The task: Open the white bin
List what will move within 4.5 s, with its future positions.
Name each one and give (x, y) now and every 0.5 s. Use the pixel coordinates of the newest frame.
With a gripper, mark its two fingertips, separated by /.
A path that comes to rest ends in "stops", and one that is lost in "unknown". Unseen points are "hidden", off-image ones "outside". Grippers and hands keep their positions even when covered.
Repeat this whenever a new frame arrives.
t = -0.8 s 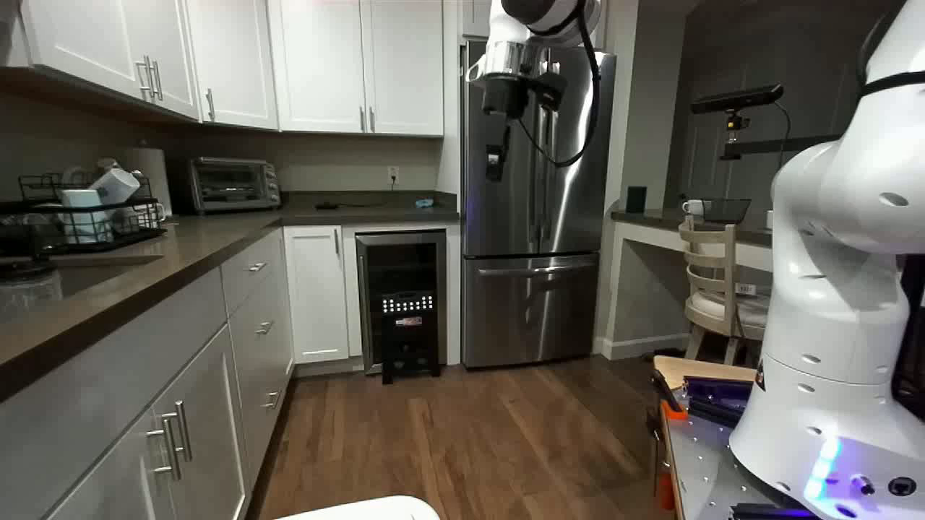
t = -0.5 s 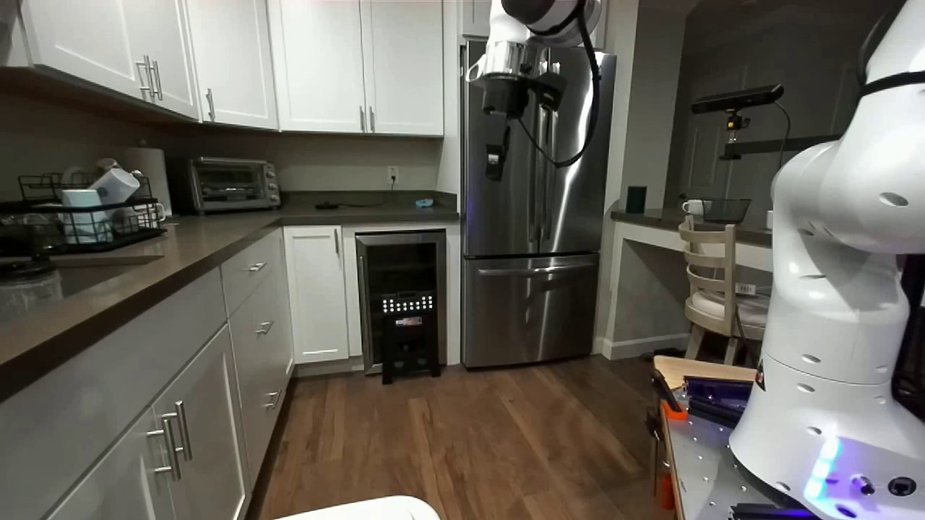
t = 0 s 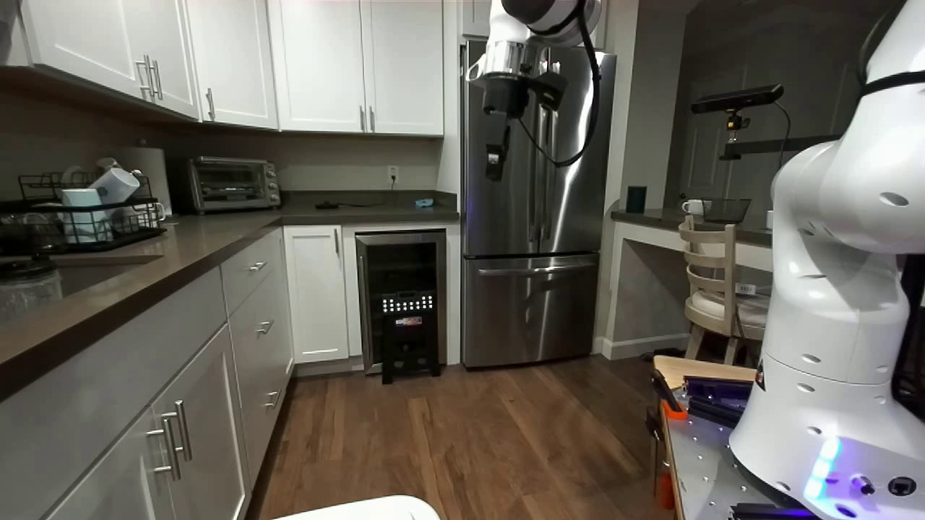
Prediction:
white bin lid: (367, 511) (367, 511) (367, 511) (367, 511) (367, 511) (367, 511) (367, 511) (325, 503) (255, 490) (199, 480)
black robot gripper: (493, 181)/(493, 175) (477, 221)/(478, 215) (460, 262)/(463, 255) (449, 330)/(450, 320) (448, 415)/(447, 401) (450, 475)/(449, 461) (452, 509)/(450, 500) (445, 519)/(444, 516) (433, 519)/(432, 518) (423, 519)/(422, 519)

